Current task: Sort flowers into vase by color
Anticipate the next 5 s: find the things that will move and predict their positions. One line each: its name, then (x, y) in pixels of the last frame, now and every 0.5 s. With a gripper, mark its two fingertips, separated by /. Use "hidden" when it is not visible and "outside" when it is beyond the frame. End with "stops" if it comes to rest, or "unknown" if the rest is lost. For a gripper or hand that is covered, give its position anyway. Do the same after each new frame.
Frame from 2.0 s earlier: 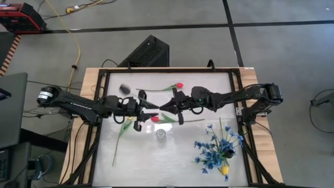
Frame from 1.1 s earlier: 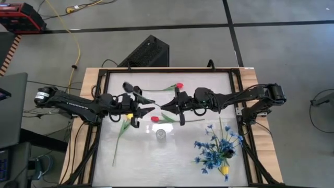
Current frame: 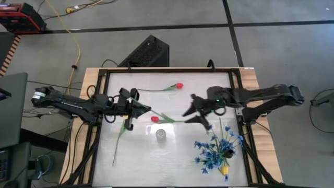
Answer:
black tulip: (141, 104) (161, 125) (181, 146) (192, 146) (194, 145) stops
robot's left gripper: (151, 108)/(151, 109) (164, 138)/(164, 138) (190, 157)/(190, 157) (203, 157)/(203, 157) (205, 154)/(205, 154) stops
robot's right gripper: (184, 123)/(182, 117) (202, 119)/(202, 113) (203, 122)/(203, 117) (203, 122)/(203, 117) (203, 122)/(203, 117) (203, 122)/(203, 117) (203, 122)/(203, 117) (203, 123)/(203, 118) (216, 116)/(215, 112) (247, 168)/(242, 164) (244, 180)/(244, 176)

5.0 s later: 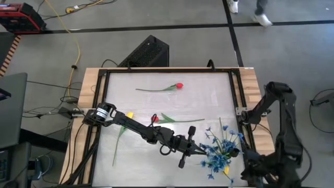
black tulip: (197, 144) (197, 143) (197, 143) (197, 143) (197, 142) (198, 140) (200, 142) (201, 144) (202, 146) stops
black tulip: (225, 154) (225, 154) (220, 152) (218, 151) (216, 148) (213, 145) stops
bunch of blue flowers: (221, 154) (221, 153) (219, 153) (218, 152) (215, 150) (212, 149) (210, 149) stops
robot's left gripper: (206, 154)/(206, 154) (206, 153)/(206, 153) (207, 152)/(207, 152) (206, 153)/(206, 153) (206, 151)/(206, 151) (206, 148)/(206, 148) (205, 148)/(205, 148) (202, 149)/(202, 149) (201, 147)/(200, 150) (178, 131)/(177, 137) (136, 109)/(138, 113)
robot's right gripper: (244, 180)/(244, 176) (235, 175)/(236, 171) (227, 170)/(228, 167) (222, 166)/(223, 162) (220, 161)/(222, 158) (216, 156)/(218, 153) (212, 152)/(213, 148) (210, 150)/(211, 146) (214, 150)/(216, 146) (220, 152)/(223, 146) (223, 154)/(224, 148)

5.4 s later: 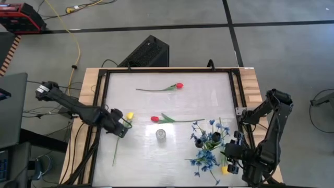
yellow tulip: (122, 134) (128, 132) (133, 131) (139, 130) (153, 119) (159, 120) (163, 118) (166, 122) (166, 126) (167, 126) (169, 120)
robot's left gripper: (119, 126)/(123, 129) (119, 133)/(123, 136) (122, 134)/(124, 136) (138, 128)/(138, 129) (155, 121)/(155, 121) (158, 122)/(158, 122) (161, 116)/(161, 116) (163, 120)/(163, 120) (165, 125)/(165, 125) (161, 125)/(162, 130) (152, 123)/(152, 129)
robot's right gripper: (221, 151)/(222, 145) (221, 151)/(222, 145) (219, 149)/(221, 143) (220, 148)/(221, 142) (218, 150)/(220, 144) (216, 150)/(218, 144) (216, 150)/(218, 144) (216, 150)/(218, 144) (217, 152)/(218, 146) (226, 153)/(226, 147) (230, 151)/(227, 147)

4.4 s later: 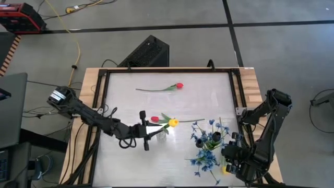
yellow tulip: (166, 127) (169, 120) stops
yellow tulip: (223, 150) (223, 150) (223, 150) (224, 150) (223, 151) (225, 160) (225, 174) (209, 182) (169, 123) (160, 110) (161, 112)
robot's left gripper: (163, 126)/(163, 130) (153, 123)/(153, 130) (152, 124)/(152, 130) (151, 124)/(152, 130) (151, 124)/(151, 130) (151, 123)/(152, 129) (151, 120)/(152, 126) (151, 118)/(152, 124) (151, 119)/(151, 125) (148, 119)/(149, 125) (147, 117)/(148, 123)
robot's right gripper: (223, 153)/(224, 147) (230, 152)/(227, 147) (230, 144)/(225, 141) (225, 141)/(221, 138) (225, 145)/(223, 144) (225, 154)/(225, 154) (228, 173)/(228, 172) outside (164, 124)/(164, 123) (158, 116)/(158, 115) (160, 119)/(160, 119)

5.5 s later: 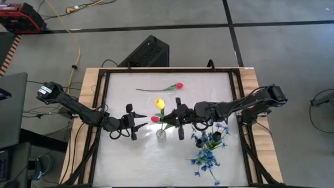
black tulip: (212, 144) (212, 144) (212, 144) (213, 143) (218, 143) stops
yellow tulip: (170, 121) (172, 121) (177, 121) (181, 121) stops
yellow tulip: (161, 114) (157, 120) (154, 126) (153, 129) stops
red tulip: (164, 88) (164, 88) (164, 88) (164, 88) (164, 88) (164, 88) (165, 88) (168, 85) (170, 82) (163, 75) (162, 85)
robot's left gripper: (147, 117)/(148, 123) (148, 117)/(148, 123) (148, 117)/(149, 122) (149, 102)/(151, 106) (157, 91)/(157, 95) (159, 88)/(159, 92) (155, 89)/(155, 93) (154, 92)/(154, 93) (167, 84)/(168, 84) (161, 74)/(161, 74) (161, 99)/(161, 99)
robot's right gripper: (160, 120)/(160, 119) (157, 126)/(157, 125) (166, 129)/(166, 122) (185, 128)/(183, 119) (199, 124)/(197, 116) (201, 130)/(199, 121) (197, 125)/(196, 117) (195, 125)/(194, 118) (198, 132)/(196, 125) (197, 130)/(195, 123) (196, 129)/(194, 122)

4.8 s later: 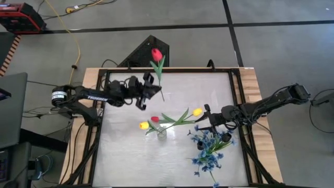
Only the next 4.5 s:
yellow tulip: (153, 129) (155, 132) (156, 133) (156, 133) (158, 133) (157, 134) stops
red tulip: (159, 71) (167, 95) (171, 105) (173, 111) (175, 114) (176, 117) (175, 118) (174, 120) (172, 127) (172, 128)
robot's left gripper: (161, 87)/(161, 87) (166, 108)/(166, 108) (167, 119)/(167, 119) (168, 121)/(168, 121) (171, 124)/(171, 124) (170, 126)/(170, 126) (168, 126)/(168, 126) (168, 127)/(168, 127) (166, 129)/(166, 130) (158, 125)/(158, 126)

